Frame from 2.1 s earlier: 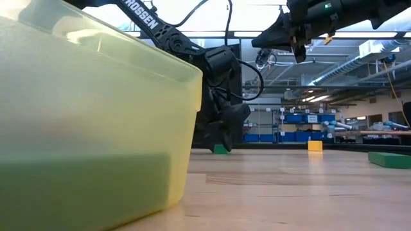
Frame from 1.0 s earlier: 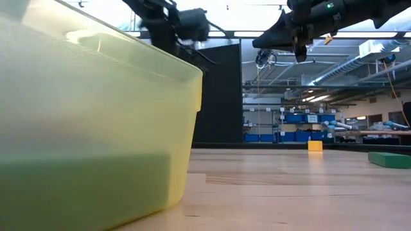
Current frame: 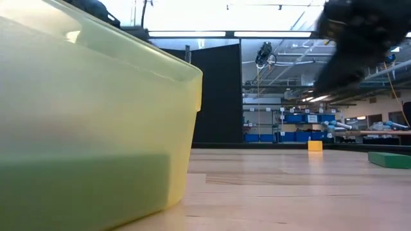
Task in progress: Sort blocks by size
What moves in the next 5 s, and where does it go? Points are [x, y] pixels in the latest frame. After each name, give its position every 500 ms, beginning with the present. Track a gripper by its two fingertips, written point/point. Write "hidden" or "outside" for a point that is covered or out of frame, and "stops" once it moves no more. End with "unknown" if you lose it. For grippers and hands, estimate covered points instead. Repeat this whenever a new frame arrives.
long green block: [390, 160] [390, 160] [390, 160] [388, 160] [349, 133] [300, 100] [251, 66] hidden hidden hidden hidden
robot's left gripper: [110, 117]/[128, 120] [161, 88]/[174, 79] [172, 65]/[182, 48] [171, 62]/[181, 44] [171, 62]/[181, 44] [169, 65]/[178, 48] [160, 37]/[166, 17] [144, 18]/outside [140, 13]/outside [151, 31]/[156, 12] [175, 53]/[186, 40]
robot's right gripper: [314, 86]/[311, 96] [391, 99]/[354, 99] outside/[359, 150] [390, 139]/[350, 134] outside/[368, 158] [409, 174]/[384, 170] [251, 59]/[238, 63] outside outside/[112, 27] [309, 71]/[301, 87] outside

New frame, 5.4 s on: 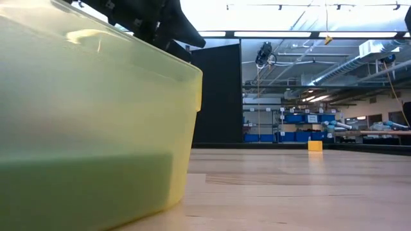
long red block: hidden hidden hidden [180, 27] [94, 42] [88, 131] [95, 132] [102, 134] [108, 135] stops
robot's left gripper: [193, 65]/[205, 53] [195, 63]/[206, 50] [172, 34]/[182, 19] [158, 25]/[166, 9] [157, 27]/[166, 12] [156, 29]/[165, 13] [165, 43]/[175, 30] [166, 44]/[175, 29] [166, 43]/[176, 28] stops
robot's right gripper: outside outside [381, 153]/[380, 154] [166, 20]/[169, 31] outside/[66, 24] [193, 40]/[197, 49] [293, 113]/[294, 113] [314, 123]/[314, 123] [319, 141]/[319, 141] [323, 146]/[323, 146] [323, 141]/[323, 140]

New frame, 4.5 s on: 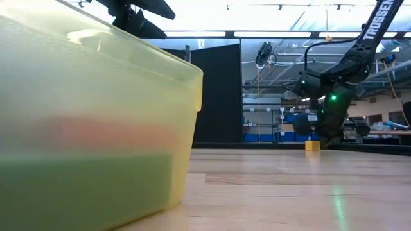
yellow cube: [312, 146] [308, 146] [301, 146] [297, 146] [297, 146] [297, 146] [293, 146] [277, 146] [257, 147] [228, 147] [211, 147]
robot's left gripper: [167, 43]/[176, 26] [167, 43]/[176, 26] [167, 43]/[176, 24] [168, 42]/[176, 24] [169, 41]/[177, 21] [170, 37]/[177, 15] [170, 37]/[177, 16] [170, 37]/[177, 15] [170, 37]/[177, 15] [169, 40]/[178, 21] [163, 115]/[177, 110]
robot's right gripper: [323, 146]/[323, 146] [323, 141]/[323, 140] [293, 138]/[293, 138] [302, 133]/[302, 133] [299, 130]/[299, 130] [295, 140]/[295, 140] [297, 143]/[297, 143] [272, 146]/[272, 146] [274, 144]/[274, 144] [217, 128]/[217, 128] [218, 91]/[218, 91]

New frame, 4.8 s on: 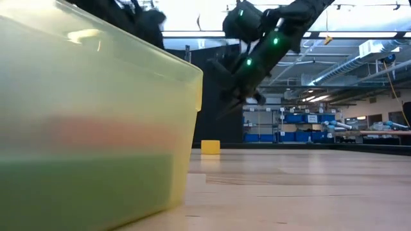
robot's left gripper: [161, 86]/[174, 77] [178, 135]/[192, 131] [201, 147]/[220, 147] [208, 157]/[219, 160] [185, 127]/[191, 128] [123, 110]/[129, 108] [105, 116]/[117, 115] [121, 89]/[130, 84] [123, 71]/[123, 71] [111, 61]/[111, 61] [100, 58]/[100, 58]
robot's right gripper: [214, 115]/[214, 115] [237, 60]/[237, 60] [249, 45]/[249, 46] [249, 41]/[250, 42] [251, 38]/[251, 38] [253, 33]/[254, 33] [253, 30]/[254, 30] [275, 62]/[275, 62] [297, 59]/[297, 59] [294, 67]/[294, 67] [308, 70]/[308, 70]

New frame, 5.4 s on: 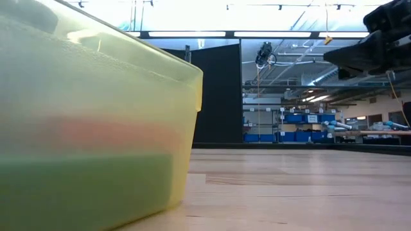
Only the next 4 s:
robot's left gripper: [97, 66]/[97, 66] [92, 54]/[92, 54] [91, 47]/[91, 47] [111, 65]/[111, 65] [114, 70]/[114, 69] stops
robot's right gripper: [324, 59]/[324, 59] [335, 49]/[335, 49] [338, 53]/[335, 55] stops

